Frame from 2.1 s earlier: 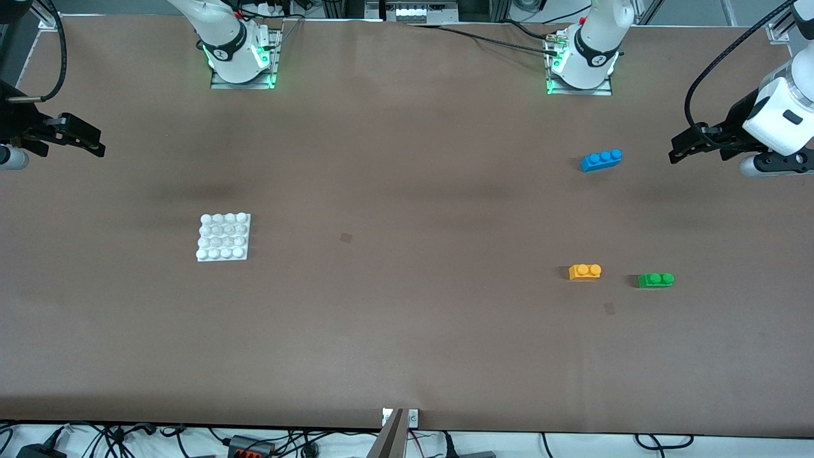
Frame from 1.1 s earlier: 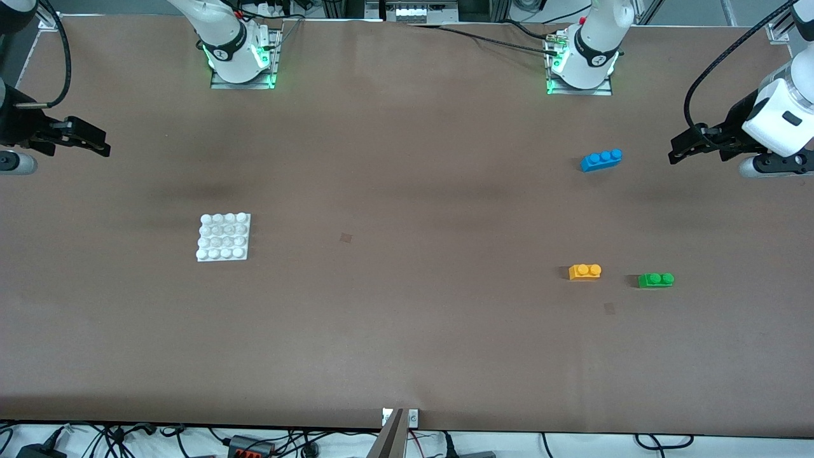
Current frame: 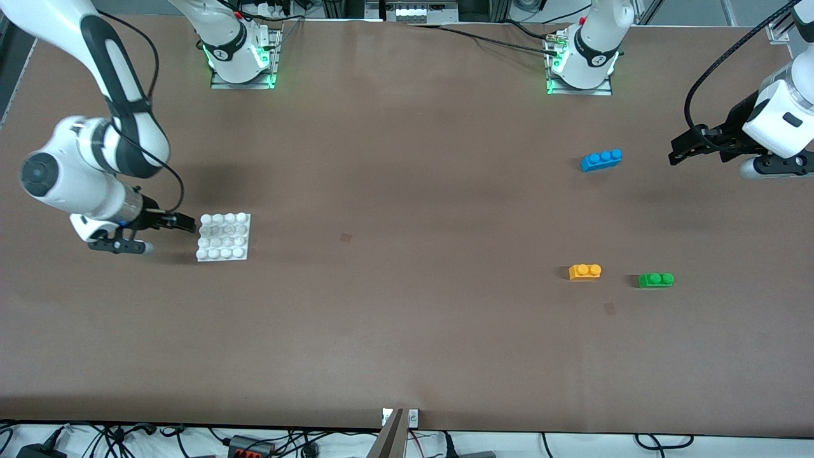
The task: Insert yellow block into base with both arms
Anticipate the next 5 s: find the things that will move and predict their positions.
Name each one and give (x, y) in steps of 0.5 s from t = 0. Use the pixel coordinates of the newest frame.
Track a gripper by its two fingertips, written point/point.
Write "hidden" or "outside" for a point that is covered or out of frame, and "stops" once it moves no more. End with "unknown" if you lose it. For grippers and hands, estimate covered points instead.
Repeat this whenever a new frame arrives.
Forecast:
white studded base: (224, 237) (224, 237) (224, 237) (223, 238) (242, 238) (291, 237) (348, 240) (386, 240) (424, 240) (435, 242) (434, 240)
robot's left gripper: (672, 161)/(719, 158) (671, 161)/(719, 158) (671, 161)/(719, 158) (671, 161)/(718, 159) (671, 161)/(718, 159) (670, 161)/(717, 159) (668, 162)/(715, 160) (652, 186)/(697, 184) (615, 226)/(654, 225) (576, 251)/(610, 252) (570, 263)/(603, 264)
robot's right gripper: (159, 226)/(191, 229) (189, 237)/(220, 238) (193, 237)/(222, 237) (197, 238)/(217, 237) (215, 237)/(232, 237) (267, 237)/(284, 236) (324, 241)/(341, 241) (375, 238)/(392, 237) (399, 235)/(418, 234) (390, 232)/(419, 231) (285, 229)/(325, 230)

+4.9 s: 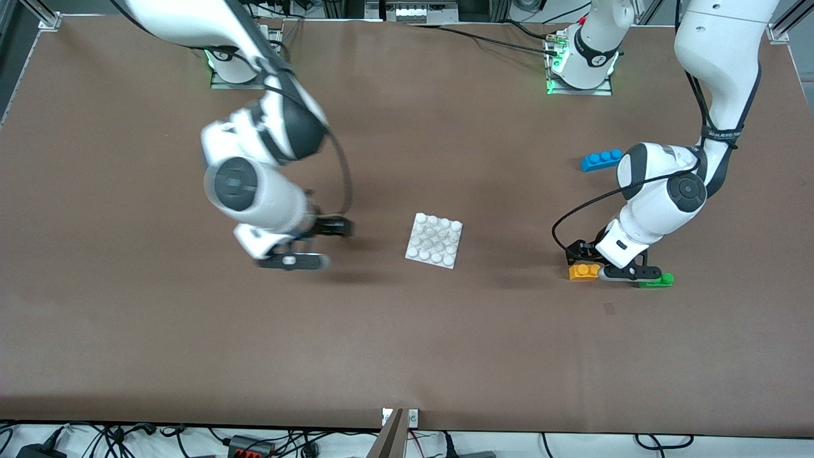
robot's left gripper: (569, 262)/(603, 263) (574, 270)/(607, 272) (573, 273)/(605, 274) (570, 272)/(602, 274) (574, 275)/(600, 277) (576, 276)/(600, 277) (574, 274)/(599, 276) (573, 271)/(596, 273) (536, 251)/(562, 258) (460, 234)/(483, 243) (423, 228)/(446, 237)
robot's right gripper: (305, 232)/(344, 233) (151, 203)/(197, 197) (69, 149)/(120, 145) (63, 145)/(114, 144) (58, 148)/(109, 147) (61, 161)/(112, 159) stops

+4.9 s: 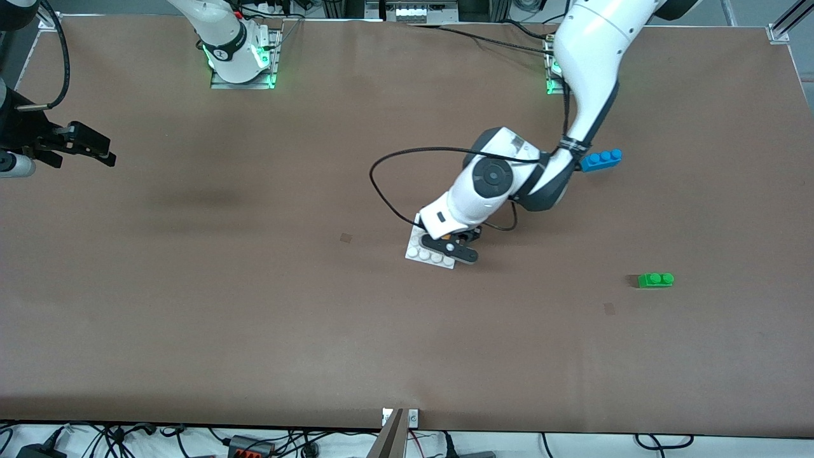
robot's left gripper: (427, 229)/(450, 237) (424, 231)/(447, 239) (427, 231)/(450, 236) (428, 230)/(452, 236) (426, 229)/(449, 234) (424, 228)/(447, 234) (425, 228)/(447, 234) (425, 231)/(460, 239) (474, 252)/(513, 253) (569, 255)/(610, 246) (630, 244)/(675, 236)

